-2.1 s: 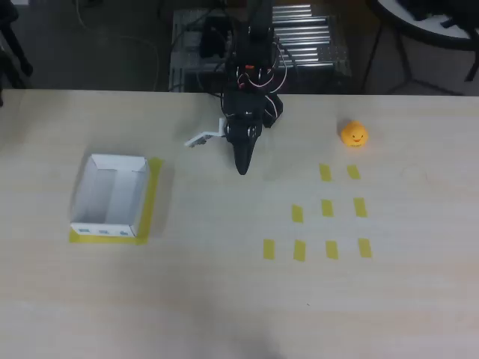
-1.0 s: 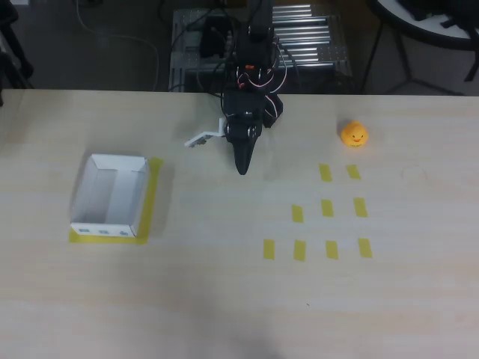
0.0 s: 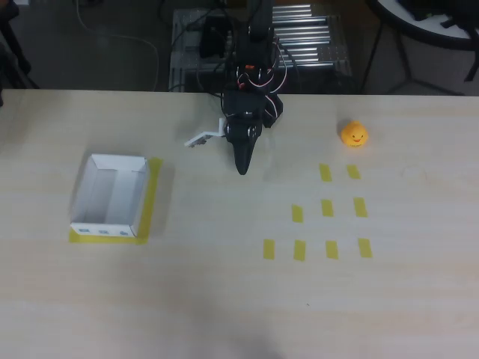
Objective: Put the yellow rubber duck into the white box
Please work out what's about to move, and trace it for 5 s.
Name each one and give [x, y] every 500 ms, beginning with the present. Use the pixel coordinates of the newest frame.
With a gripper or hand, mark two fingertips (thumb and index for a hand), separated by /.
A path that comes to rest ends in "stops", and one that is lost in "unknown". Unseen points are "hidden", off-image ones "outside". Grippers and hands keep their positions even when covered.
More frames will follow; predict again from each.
human hand: outside outside outside outside outside outside outside outside [61, 105]/[41, 123] [63, 109]/[45, 127] [64, 115]/[50, 131]
gripper: [243, 176]/[243, 176] [244, 178]/[244, 178] [249, 162]/[249, 162] [270, 152]/[270, 152] [296, 154]/[300, 155] [313, 138]/[355, 145] [315, 126]/[364, 132] [323, 124]/[370, 128] [332, 124]/[377, 129] [335, 130]/[378, 135] [335, 134]/[374, 140]

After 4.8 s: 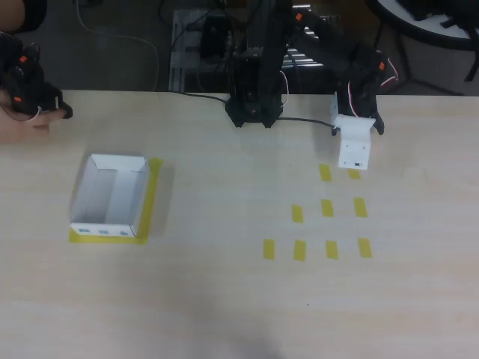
yellow rubber duck: hidden hidden [359, 136] [354, 138] [358, 117] [312, 97] [244, 68] [189, 89] [155, 115] [125, 139] [121, 153]
human hand: [65, 113]/[48, 130] [62, 118]/[52, 133] [59, 123]/[55, 138] [43, 112]/[40, 128] outside outside outside outside outside outside outside
gripper: [336, 133]/[376, 138] [334, 136]/[370, 141] [348, 141]/[363, 144] [349, 141]/[358, 143] [360, 123]/[371, 125] [312, 111]/[319, 110] [239, 83]/[240, 78] [181, 100]/[178, 96] [139, 123]/[134, 120] [119, 144]/[112, 143] [114, 162]/[107, 162]

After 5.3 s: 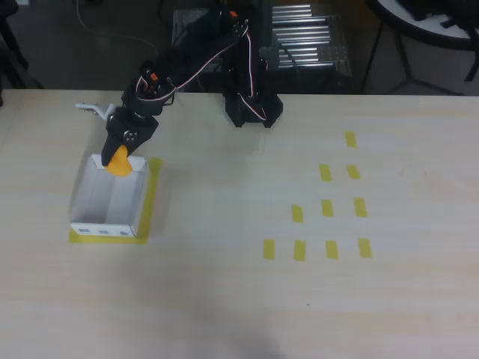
yellow rubber duck: [118, 161] [107, 159] [103, 181] [100, 204] [99, 213] stops
gripper: [113, 165]/[106, 166] [105, 162]/[92, 162] [102, 169]/[83, 170] [105, 161]/[102, 161] [142, 131]/[142, 131] [209, 119]/[209, 119] [233, 153]/[233, 153] [248, 172]/[248, 172] stops

